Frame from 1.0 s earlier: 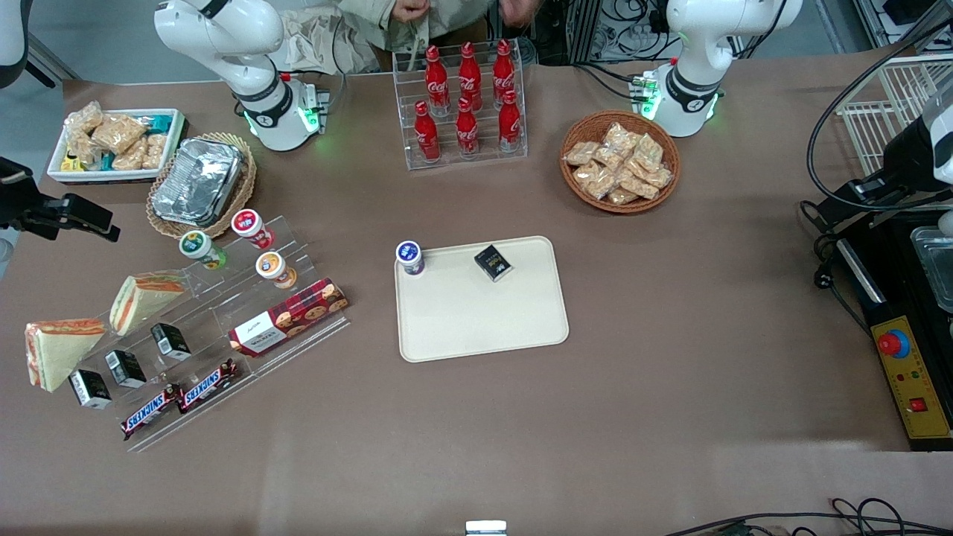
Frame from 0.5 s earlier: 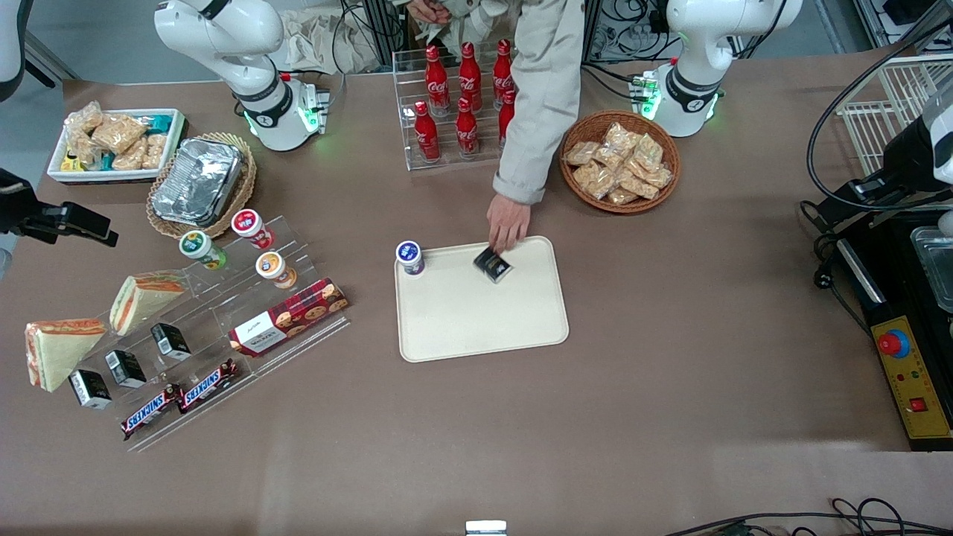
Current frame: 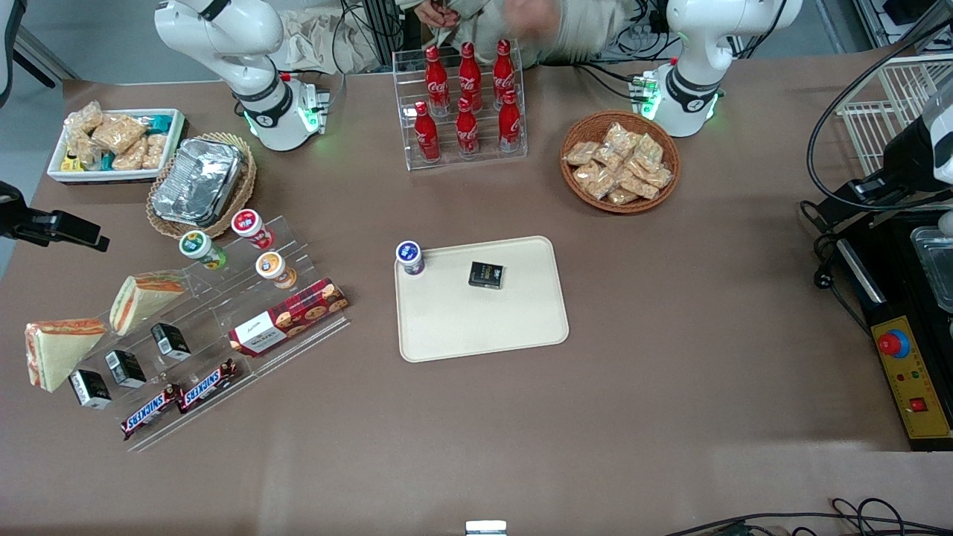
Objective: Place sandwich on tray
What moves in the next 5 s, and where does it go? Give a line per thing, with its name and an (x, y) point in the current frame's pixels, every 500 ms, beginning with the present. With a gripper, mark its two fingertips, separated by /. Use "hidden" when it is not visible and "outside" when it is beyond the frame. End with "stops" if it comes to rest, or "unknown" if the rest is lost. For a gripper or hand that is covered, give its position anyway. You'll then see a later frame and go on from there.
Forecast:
wrapped triangular sandwich: (60, 348) (60, 348) (60, 348) (60, 348) (60, 348) (60, 349) (61, 349) (60, 348) (57, 337) (85, 330) (149, 338)
gripper: (52, 241)/(105, 246) (25, 238)/(78, 246) outside/(56, 255) outside/(28, 293) (1, 320)/(43, 334) (19, 332)/(58, 346) (33, 335)/(69, 349) (43, 342)/(61, 346) (36, 326)/(55, 326) (47, 321)/(65, 315) (115, 325)/(131, 313)

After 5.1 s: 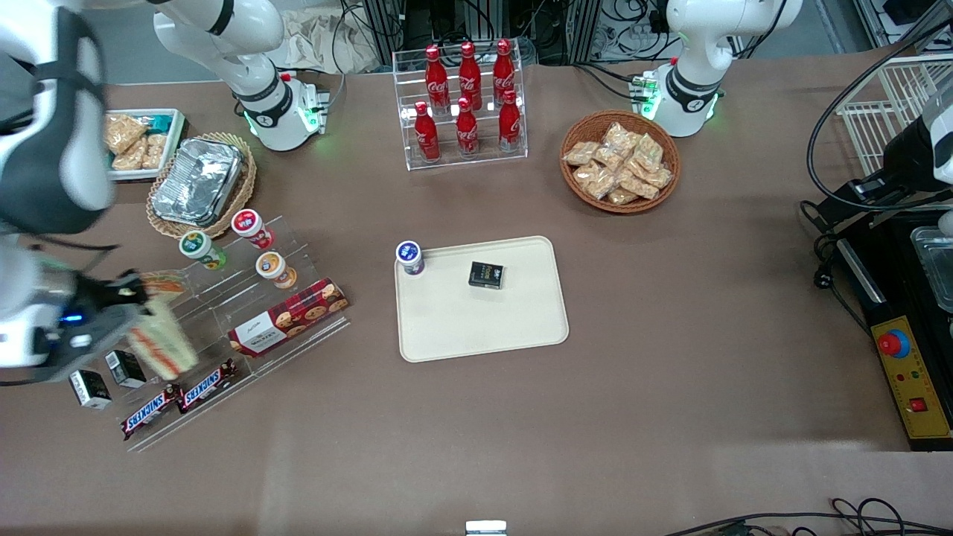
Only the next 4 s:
wrapped triangular sandwich: (159, 339) (281, 342) (368, 340) (419, 324) (448, 330) (459, 335) stops
gripper: (136, 325)/(151, 312) (249, 331)/(257, 316) (341, 336)/(344, 322) (409, 325)/(408, 312) (443, 333)/(441, 321) (457, 344)/(454, 311) (370, 379)/(390, 332) (216, 364)/(261, 324) (89, 308)/(151, 289)

